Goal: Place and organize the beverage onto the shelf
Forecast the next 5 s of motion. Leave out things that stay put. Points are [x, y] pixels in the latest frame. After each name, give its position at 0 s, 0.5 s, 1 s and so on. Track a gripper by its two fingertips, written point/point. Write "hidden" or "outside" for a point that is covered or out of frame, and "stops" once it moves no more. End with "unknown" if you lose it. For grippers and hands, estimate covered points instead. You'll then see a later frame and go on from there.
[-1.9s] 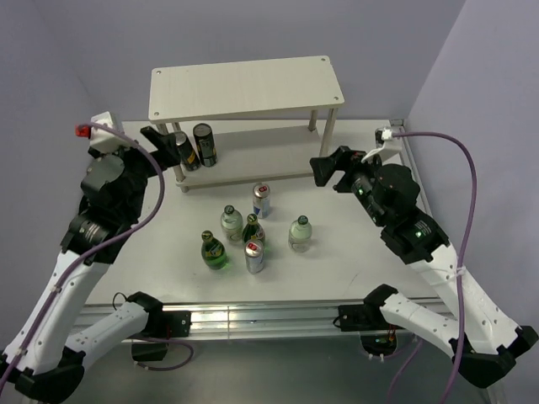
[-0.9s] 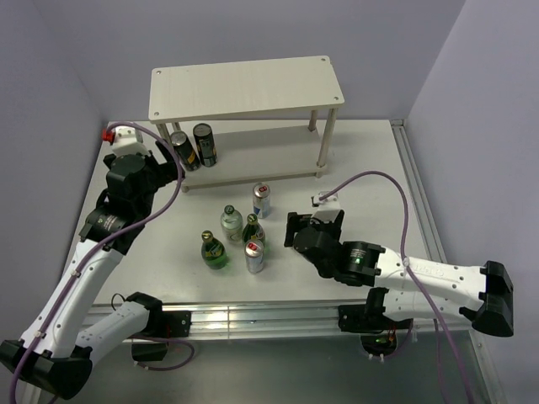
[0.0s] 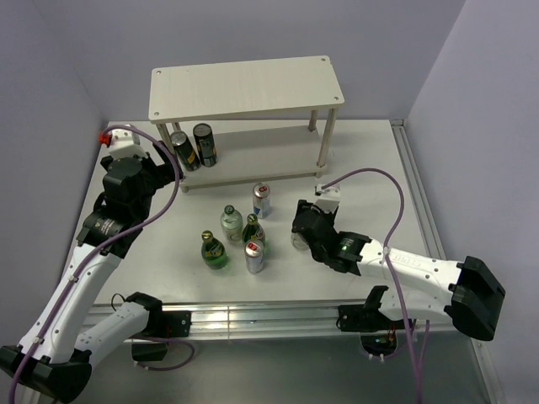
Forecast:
clear glass bottle: [302, 232] [296, 232] [299, 175] [305, 111] [311, 68] stops
robot's right gripper: [299, 213]/[317, 215] [299, 208]/[308, 209] [297, 168]/[308, 168] [311, 50]/[324, 51] [311, 29]/[323, 30] [312, 31]/[323, 32] [296, 28]/[332, 34] [304, 61]/[342, 68] [266, 154]/[300, 151] [236, 222]/[265, 213] [243, 222]/[260, 218]

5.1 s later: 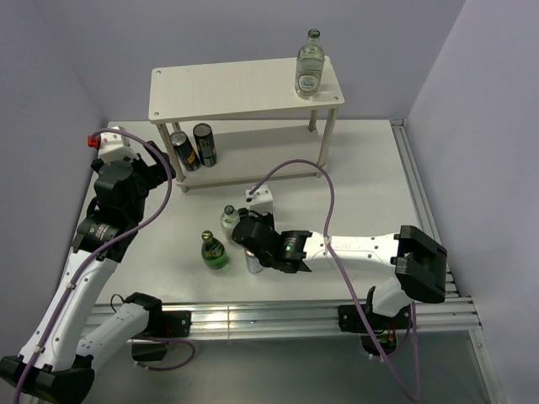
green glass bottle: hidden hidden [219, 144] hidden [223, 99] [236, 117] [269, 144] [294, 154] [291, 158] hidden hidden
robot's right gripper: [247, 220]/[258, 217] [250, 218]/[259, 215] [224, 144]/[237, 140] [197, 84]/[211, 80] [214, 46]/[228, 44] [223, 69]/[236, 66] [290, 101]/[303, 101] [297, 118]/[308, 118] [293, 129]/[303, 130] [301, 119]/[310, 121] [300, 117]/[309, 119]

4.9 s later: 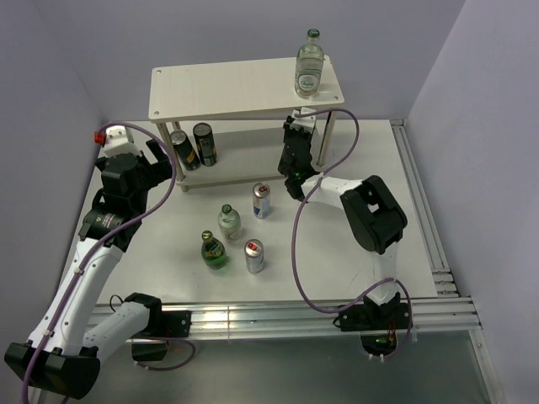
clear glass bottle: [229, 223] [229, 223] [229, 223] [229, 223] [229, 223] [229, 223] [229, 223] [226, 221] [226, 215] [228, 154] [266, 80]
robot's right gripper: [300, 117]/[309, 119] [295, 109]/[318, 117] [300, 118]/[330, 127] [241, 182]/[269, 173] [208, 219]/[233, 207] [210, 222]/[234, 212] [212, 216]/[234, 207] [216, 205]/[224, 202] [221, 203]/[229, 199] [223, 120]/[236, 117] [278, 30]/[292, 31]

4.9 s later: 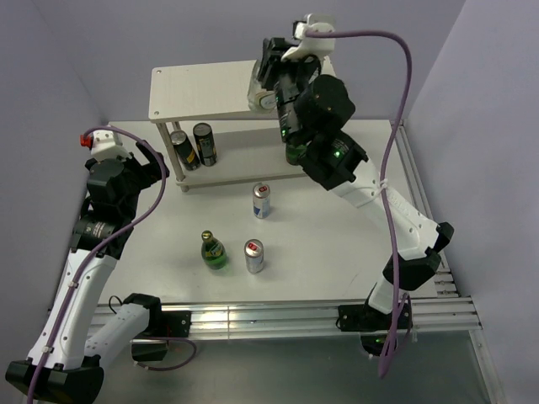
clear glass bottle: [264, 81] [270, 78] [280, 74] [285, 71] stops
robot's left gripper: [128, 166]/[160, 154] [129, 166]/[161, 155] [130, 166]/[162, 155] [130, 166]/[162, 155] [130, 166]/[162, 155] [131, 166]/[162, 155] [187, 206]/[217, 200] [192, 237]/[222, 229] [193, 237]/[219, 228] [200, 231]/[212, 227] [203, 229]/[214, 225]
robot's right gripper: [267, 39]/[282, 39] [267, 37]/[280, 36] [278, 34]/[291, 33] [281, 32]/[295, 32] [268, 39]/[304, 41] [290, 74]/[329, 80] [322, 158]/[354, 165] [325, 179]/[356, 185] [327, 186]/[357, 192] stops

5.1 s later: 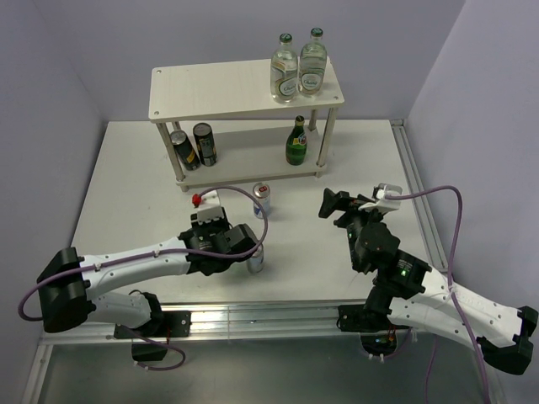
robot's left gripper: [207, 224]/[218, 221] [210, 182]/[220, 180] [222, 146]/[231, 144] [239, 134]/[247, 133] [256, 127]/[264, 126] [264, 123]/[273, 121] [258, 124]/[283, 119] [254, 132]/[283, 128] [242, 169]/[273, 171] [248, 194]/[276, 197] [252, 195]/[276, 197]

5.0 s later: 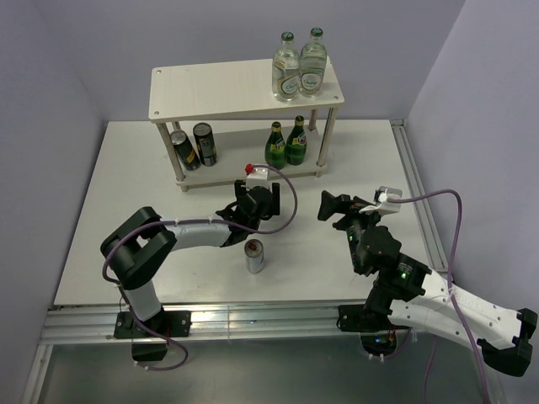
silver and blue can: [261, 200] hidden hidden hidden [170, 66] stops
robot's left gripper: [252, 195]/[275, 197] [253, 190]/[269, 192] [230, 118]/[252, 117] [162, 62]/[186, 57] [159, 62]/[181, 59] [164, 67]/[185, 65] [159, 68]/[191, 64] [154, 89]/[190, 84] [189, 173]/[222, 176] [230, 243]/[257, 252] [241, 245]/[267, 253]

